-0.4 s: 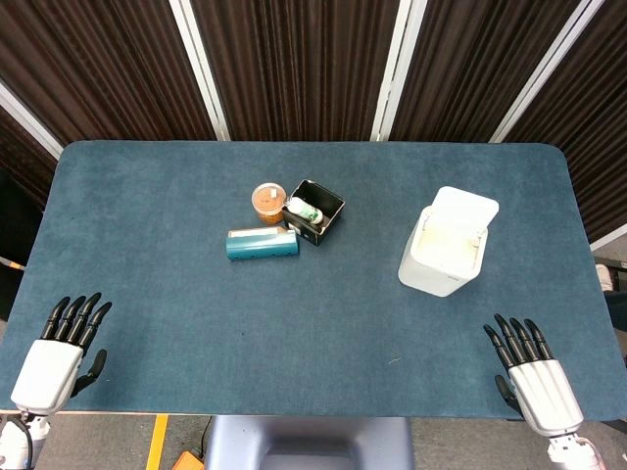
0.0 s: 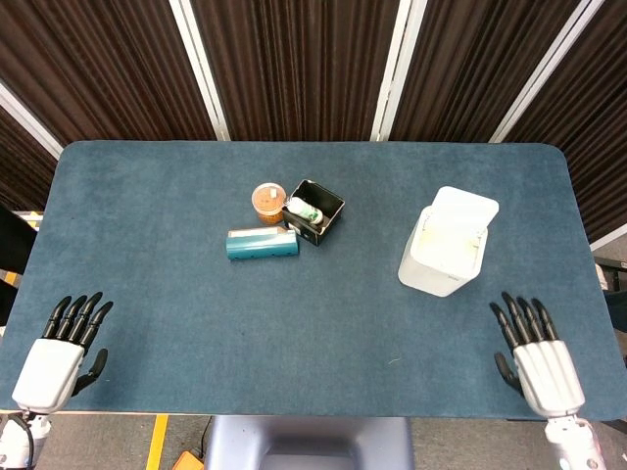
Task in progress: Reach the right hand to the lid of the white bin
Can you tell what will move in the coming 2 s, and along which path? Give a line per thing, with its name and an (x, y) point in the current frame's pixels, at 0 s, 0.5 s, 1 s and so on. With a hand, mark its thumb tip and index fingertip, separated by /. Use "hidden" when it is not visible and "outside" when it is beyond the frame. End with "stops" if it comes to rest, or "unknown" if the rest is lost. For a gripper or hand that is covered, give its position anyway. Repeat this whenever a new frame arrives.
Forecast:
white bin lid: (463, 211) (463, 211) (463, 211) (458, 220) (453, 234)
right robot hand: (497, 353)/(491, 304) (504, 248)/(501, 201) (481, 211)/(478, 176) (474, 233)/(468, 203) (471, 271)/(460, 241)

